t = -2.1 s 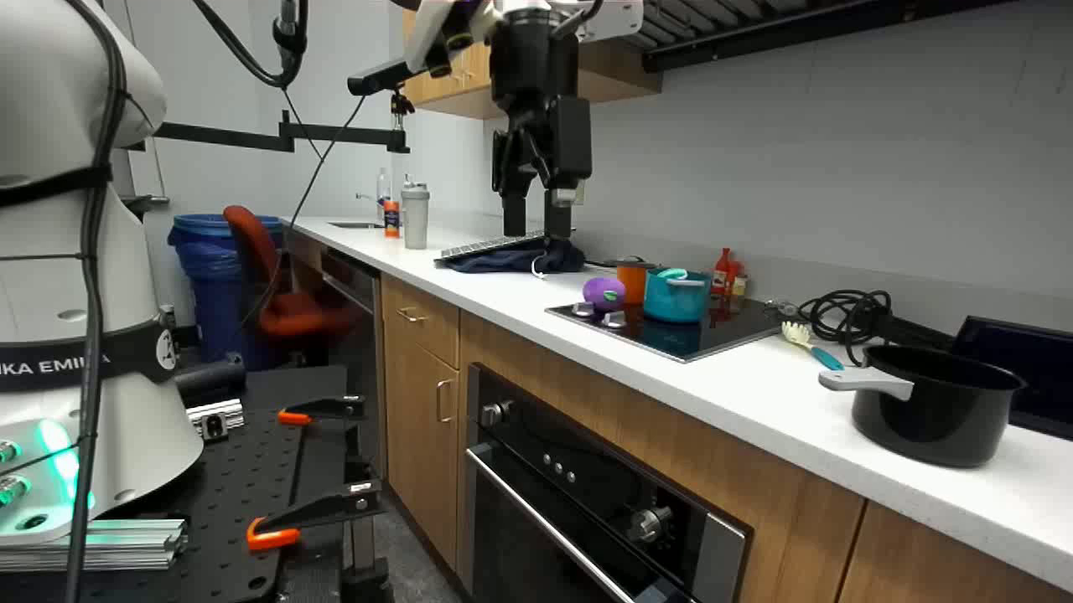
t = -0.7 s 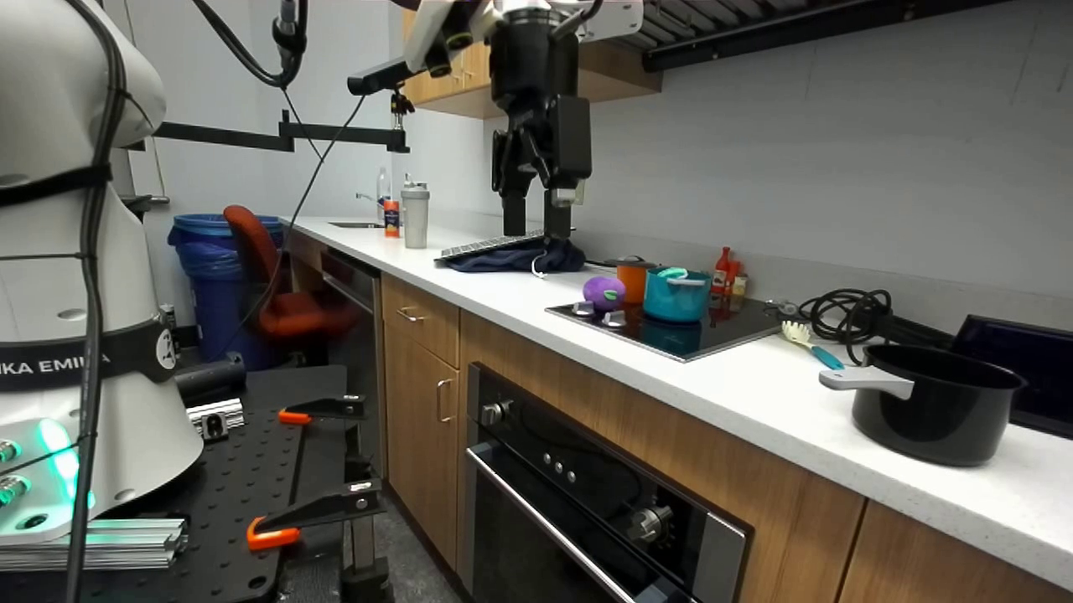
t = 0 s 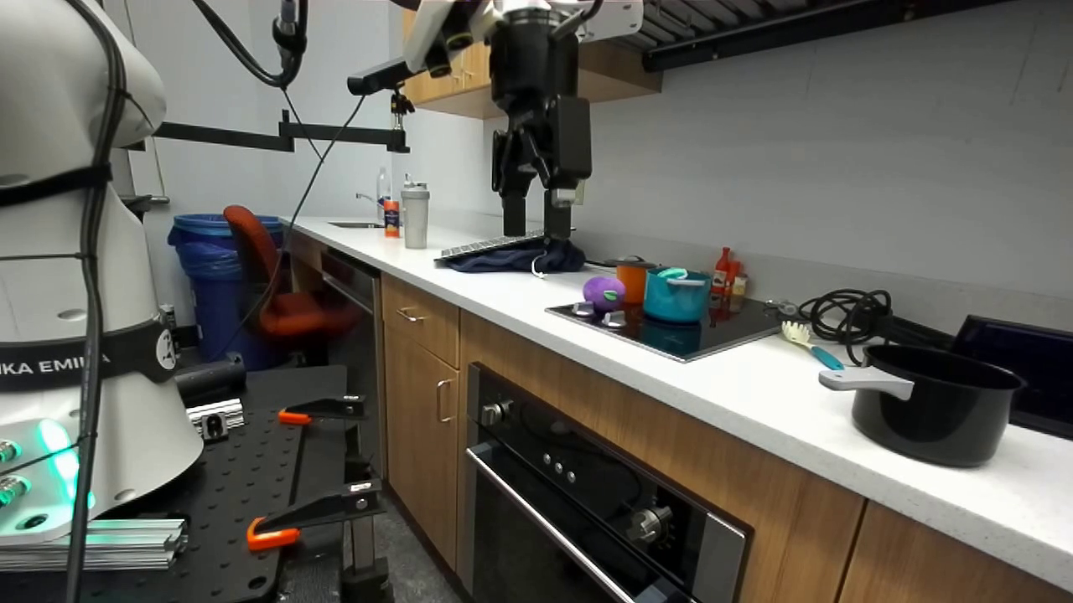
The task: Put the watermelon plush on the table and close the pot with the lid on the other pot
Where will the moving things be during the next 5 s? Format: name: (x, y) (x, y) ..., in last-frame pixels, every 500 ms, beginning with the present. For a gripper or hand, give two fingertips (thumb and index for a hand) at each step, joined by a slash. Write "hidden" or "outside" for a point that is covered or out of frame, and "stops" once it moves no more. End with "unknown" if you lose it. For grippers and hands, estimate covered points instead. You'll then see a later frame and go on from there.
human hand: outside outside outside outside outside outside (123, 186)/(157, 193) (150, 203)/(191, 210) (175, 221)/(222, 227) (168, 232)/(219, 239) (160, 244)/(209, 249)
gripper: (557, 241)/(517, 240) (557, 242)/(517, 240) (551, 207)/(514, 210) (552, 212)/(516, 214) (552, 213)/(516, 216) (574, 226)/(536, 226) (626, 220)/(585, 219) (647, 234)/(607, 231) (666, 243)/(626, 241) (673, 251)/(635, 248) (673, 252)/(634, 249)

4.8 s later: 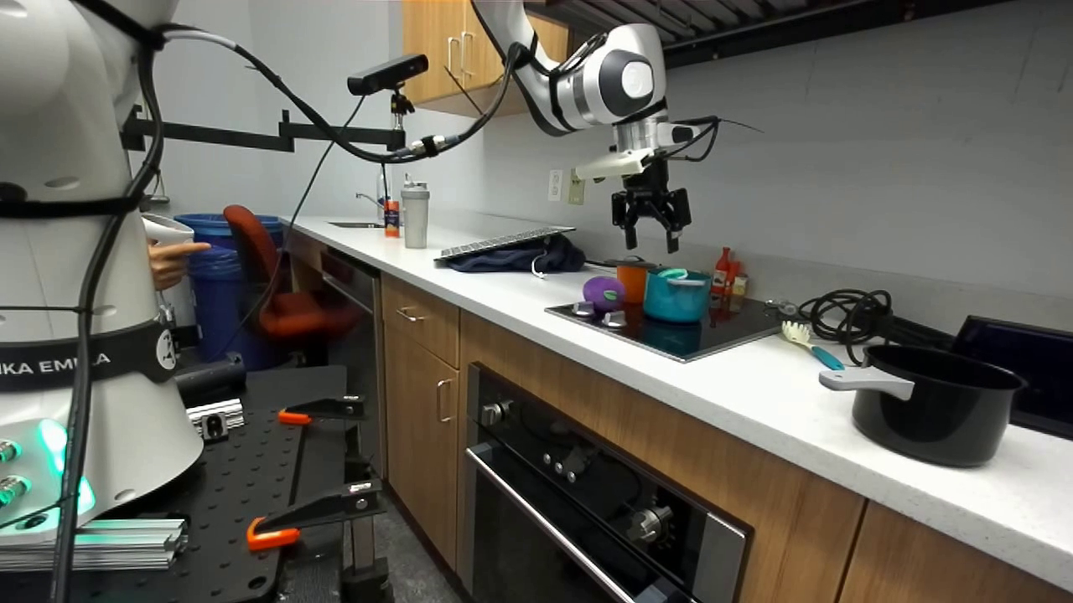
human hand: (161, 241)/(210, 246) (160, 247)/(208, 254) (159, 255)/(207, 261) (158, 262)/(205, 269) (142, 238)/(185, 245) outside (134, 230)/(174, 236) (142, 237)/(185, 244) (141, 242)/(183, 249) (126, 250)/(162, 256) (122, 252)/(158, 259)
gripper: (673, 252)/(635, 249) (672, 253)/(635, 249) (671, 253)/(637, 249) (671, 254)/(641, 249) (670, 254)/(642, 249) (670, 254)/(642, 249) (676, 261)/(647, 256) (676, 262)/(647, 257) (687, 267)/(658, 261) (688, 273)/(663, 267) (686, 280)/(672, 276)

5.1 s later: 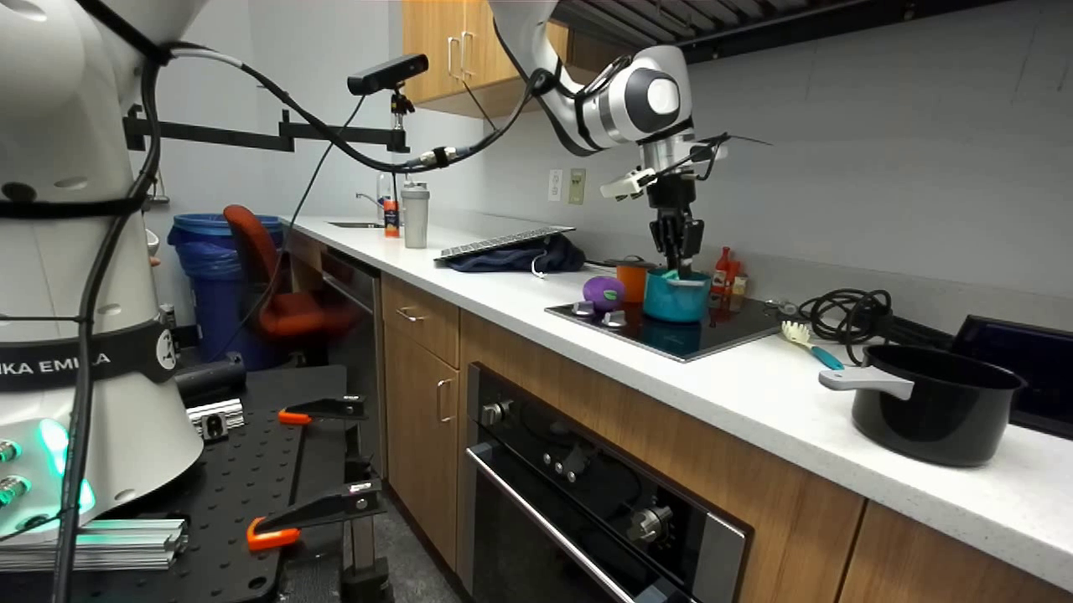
watermelon slice plush: (674, 290) (678, 287) (705, 269) (750, 249) (740, 262) (688, 310) (669, 315) stops
human hand: (122, 253)/(158, 260) outside outside outside outside outside outside outside outside outside (155, 206)/(200, 209)
gripper: (686, 279)/(676, 277) (676, 276)/(674, 276) (717, 251)/(715, 251) (751, 222)/(749, 221) (751, 224)/(749, 224) (731, 244)/(717, 243) (725, 237)/(701, 237) (692, 228)/(665, 228) (667, 221)/(636, 221) (649, 226)/(616, 228) (639, 231)/(607, 232)

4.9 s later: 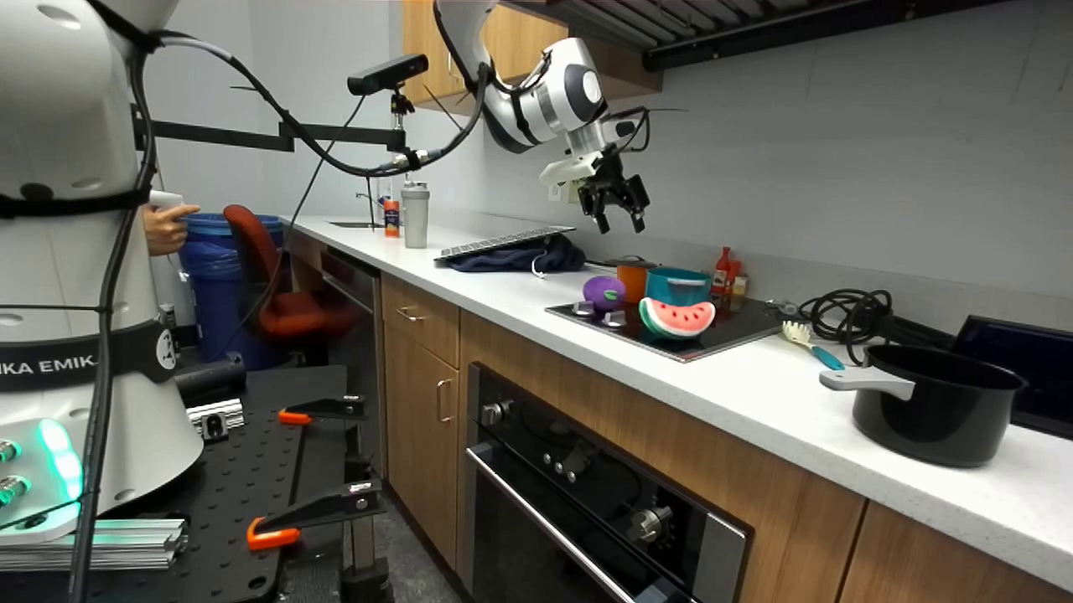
human hand: (154, 204)/(199, 208) (161, 216)/(206, 220) (160, 218)/(203, 223) (158, 218)/(201, 223) (158, 218)/(204, 223) (159, 218)/(206, 223) (156, 226)/(203, 231) (156, 229)/(200, 236) (156, 225)/(198, 232) (151, 210)/(189, 216) (142, 188)/(174, 193)
gripper: (640, 230)/(608, 231) (643, 244)/(611, 244) (648, 253)/(622, 252) (645, 254)/(637, 254) (656, 253)/(655, 253) (662, 251)/(644, 251) (665, 248)/(634, 248) (657, 258)/(628, 257) (651, 259)/(639, 259) (654, 257)/(649, 257) (649, 245)/(645, 245)

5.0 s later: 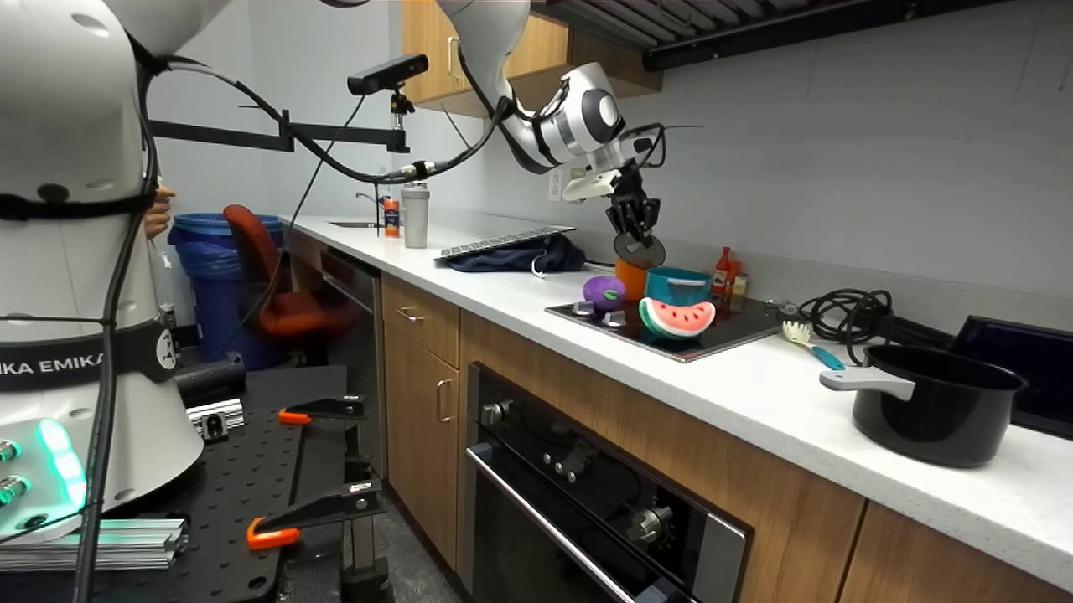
gray pot lid: (639, 250) (656, 234) (689, 227) (703, 245) (693, 259) (685, 266) stops
human hand: (142, 188)/(174, 193) (126, 204)/(154, 211) outside outside (124, 228)/(158, 236) outside (125, 235)/(160, 244) (134, 229)/(171, 239) (134, 226)/(169, 236) outside outside
gripper: (649, 245)/(645, 245) (666, 227)/(661, 227) (702, 218)/(697, 220) (714, 240)/(708, 242) (704, 254)/(698, 256) (697, 258)/(692, 260) (692, 262)/(686, 265) (694, 258)/(669, 271) (697, 251)/(659, 270) (694, 256)/(657, 271) (688, 264)/(655, 269)

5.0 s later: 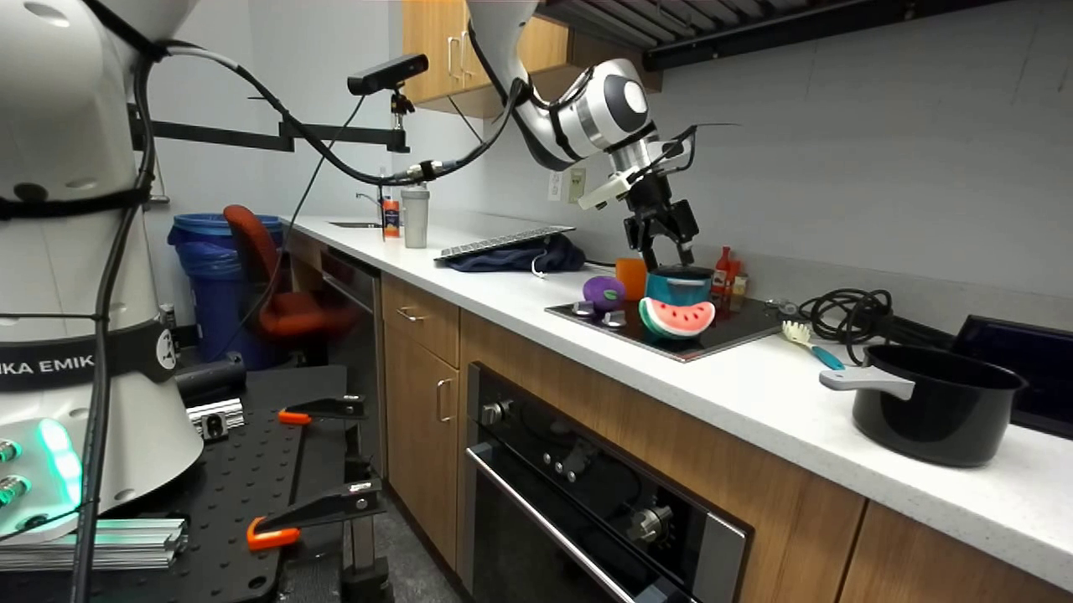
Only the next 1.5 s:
gripper: (688, 264)/(655, 269) (683, 261)/(656, 259) (673, 236)/(648, 230) (627, 229)/(603, 223)

